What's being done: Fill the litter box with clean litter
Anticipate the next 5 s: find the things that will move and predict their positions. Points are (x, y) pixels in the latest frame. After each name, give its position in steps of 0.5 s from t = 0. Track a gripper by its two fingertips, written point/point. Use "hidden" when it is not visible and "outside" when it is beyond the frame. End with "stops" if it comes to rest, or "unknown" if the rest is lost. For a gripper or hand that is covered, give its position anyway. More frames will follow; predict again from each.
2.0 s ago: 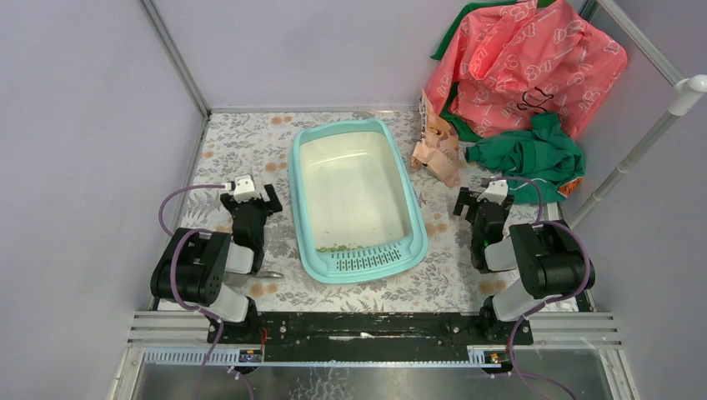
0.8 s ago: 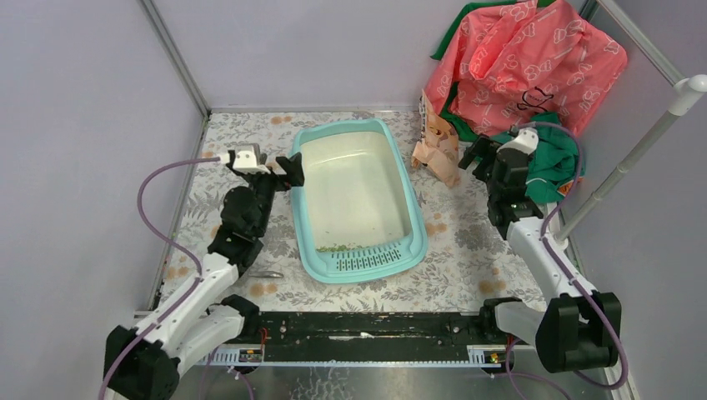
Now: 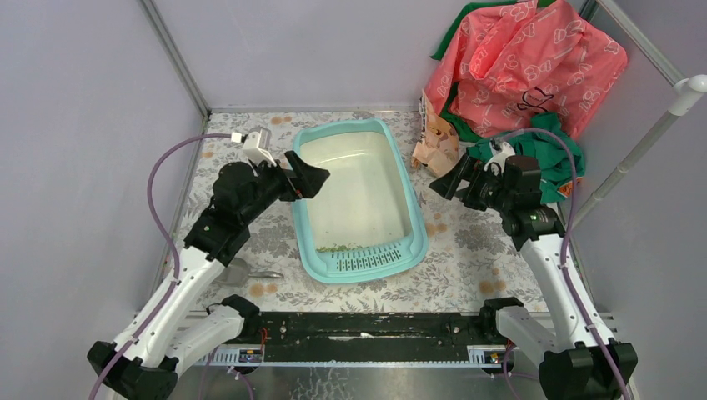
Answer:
teal litter box: (356, 201) (356, 201) (356, 201) (356, 201) (349, 201) (327, 206) (325, 207) (325, 207) (310, 198) (283, 182) (260, 169)
robot's left gripper: (303, 173)/(328, 171) (298, 190)/(327, 184) (292, 196)/(299, 195) (289, 213)/(293, 212) (282, 221)/(291, 218) (277, 219)/(286, 216) (280, 209)/(297, 204) (269, 198)/(301, 192) (266, 202)/(298, 195) (262, 202)/(294, 196) (262, 208)/(294, 201)
robot's right gripper: (431, 185)/(453, 192) (410, 198)/(438, 200) (425, 207)/(436, 209) (425, 212)/(433, 214) (406, 193)/(416, 195) (372, 174)/(381, 176) (409, 174)/(419, 175) (409, 248)/(417, 247) (388, 266)/(395, 265) (371, 216)/(377, 215) (353, 157)/(359, 158)

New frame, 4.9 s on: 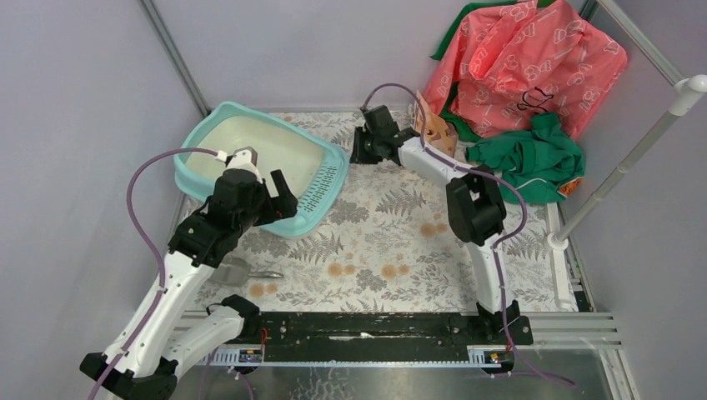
teal litter box: (260, 169) (260, 169) (260, 169) (261, 167) (266, 158) (278, 141) (294, 128) (300, 127) stops
peach printed litter bag: (434, 134) (433, 135) (431, 136) (430, 138) (428, 141) (427, 145) (427, 148) (426, 155) (424, 170) (404, 211) (399, 221)
slim bag clip: (414, 115) (414, 115) (414, 115) (414, 115) (414, 115) hidden hidden hidden (409, 141) (393, 182) (385, 195)
robot's left gripper: (262, 206)/(294, 200) (267, 232)/(296, 220) (266, 248)/(272, 242) (250, 245)/(257, 232) (252, 234)/(256, 224) (270, 207)/(274, 198) (283, 195)/(296, 178) (281, 207)/(295, 191) (274, 201)/(289, 185) (274, 202)/(290, 187) (278, 209)/(296, 193)
robot's right gripper: (351, 162)/(356, 162) (377, 171)/(385, 171) (384, 192)/(392, 192) (384, 195)/(392, 195) (393, 193)/(402, 193) (412, 154)/(428, 156) (401, 134)/(428, 137) (402, 138)/(411, 138) (424, 153)/(424, 153) (407, 210)/(407, 210) (403, 221)/(403, 221)

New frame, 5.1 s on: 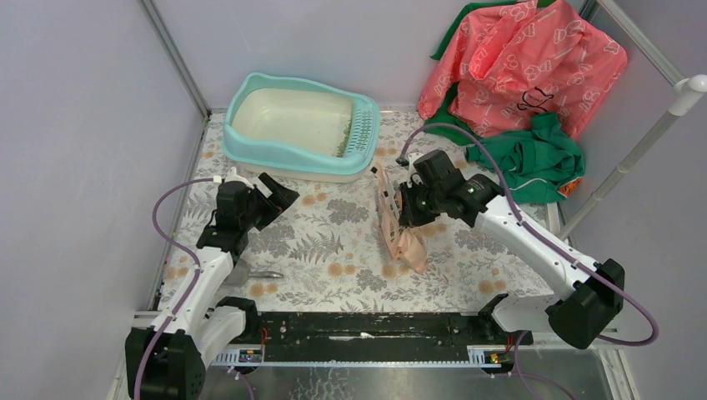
peach printed litter bag: (399, 222) (394, 229) (382, 231) (382, 231) (382, 231) (382, 231) (382, 231) (383, 231) (387, 231) (390, 231) (381, 232)
slim bag clip: (384, 196) (377, 204) (353, 218) (353, 218) (353, 218) (353, 218) hidden hidden hidden hidden (425, 188)
robot's left gripper: (278, 209)/(297, 193) (293, 211)/(310, 196) (297, 212)/(314, 197) (295, 211)/(311, 196) (308, 217)/(321, 202) (303, 215)/(317, 200) stops
robot's right gripper: (401, 222)/(401, 222) (389, 224)/(398, 220) (382, 216)/(411, 207) (380, 210)/(410, 205) (371, 192)/(401, 185) (347, 210)/(371, 197) (341, 216)/(360, 204) (350, 211)/(355, 208) (351, 207)/(356, 204) (357, 200)/(362, 196) (395, 165)/(401, 164)

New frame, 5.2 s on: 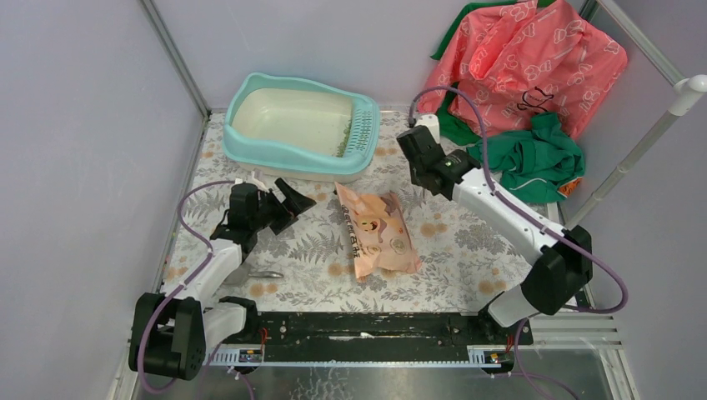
slim bag clip: (425, 188) (432, 203) (434, 208) (434, 208) (434, 208) (434, 208) (434, 208) (434, 208) hidden hidden hidden
robot's left gripper: (298, 216)/(314, 201) (297, 215)/(314, 201) (294, 217)/(311, 202) (291, 217)/(309, 202) (293, 217)/(311, 202) (336, 227)/(354, 219) (349, 235)/(363, 224) (352, 236)/(364, 228) (361, 229)/(371, 221) (371, 226)/(372, 225) (375, 213)/(375, 213)
robot's right gripper: (422, 172)/(428, 172) (421, 190)/(443, 188) (373, 232)/(394, 220) (346, 257)/(367, 240) (372, 240)/(372, 240) (380, 233)/(380, 233) (376, 236)/(376, 236) (377, 236)/(377, 236) (379, 236)/(379, 236) (377, 235)/(391, 231) (393, 230)/(411, 224)

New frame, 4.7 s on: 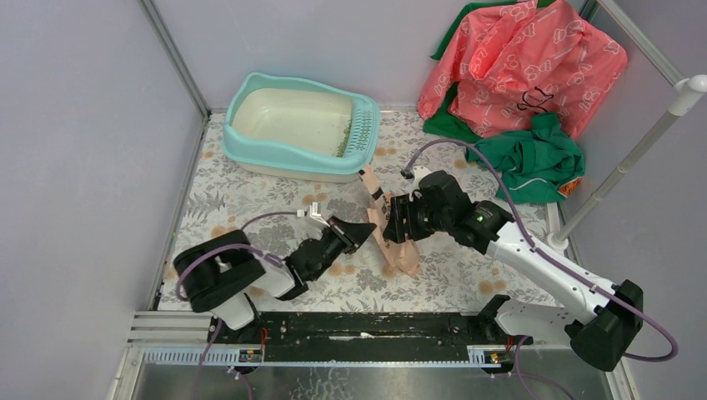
peach printed litter bag: (390, 225) (386, 227) (383, 228) (378, 230) (368, 238) (369, 234) stops
robot's left gripper: (373, 223)/(374, 222) (372, 216)/(372, 216) (361, 220)/(361, 220) (360, 212)/(360, 211) (375, 201)/(375, 201) (358, 192)/(360, 192) (319, 191)/(321, 189) (316, 193)/(318, 191) (313, 193)/(315, 192) (313, 197)/(315, 196) (306, 204)/(325, 194)
robot's right gripper: (384, 234)/(401, 229) (396, 229)/(415, 224) (392, 210)/(409, 205) (392, 239)/(409, 230) (390, 268)/(409, 249) (371, 283)/(390, 261) (369, 283)/(386, 261) (360, 284)/(378, 263) (359, 268)/(378, 249) (366, 272)/(387, 250) (368, 290)/(386, 267)

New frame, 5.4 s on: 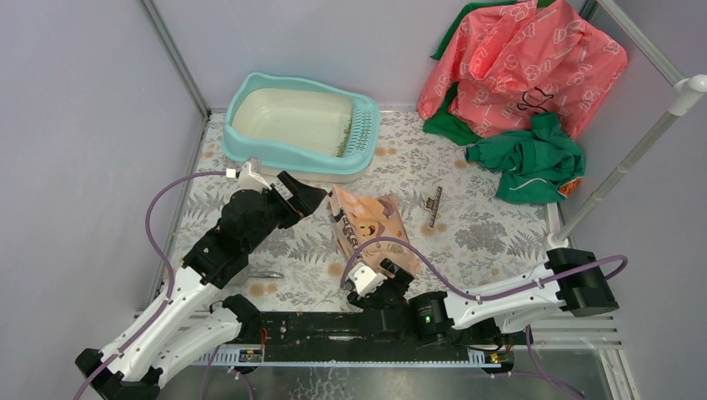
peach printed litter bag: (372, 232) (373, 230) (373, 228) (374, 223) (375, 216) (376, 215) (379, 229) (380, 236) stops
robot's left gripper: (302, 203)/(324, 191) (301, 203)/(323, 191) (298, 203)/(319, 191) (298, 205)/(319, 192) (299, 206)/(320, 194) (301, 208)/(322, 196) (313, 208)/(334, 195) (338, 199)/(359, 185) (352, 195)/(371, 180) (362, 196)/(379, 182) (366, 189)/(374, 183)
robot's right gripper: (367, 281)/(387, 260) (359, 279)/(378, 259) (356, 267)/(376, 250) (364, 256)/(381, 244) (376, 244)/(380, 242) (398, 234)/(398, 234) (395, 248)/(395, 248) (396, 259)/(396, 259) (393, 262)/(393, 262) stops

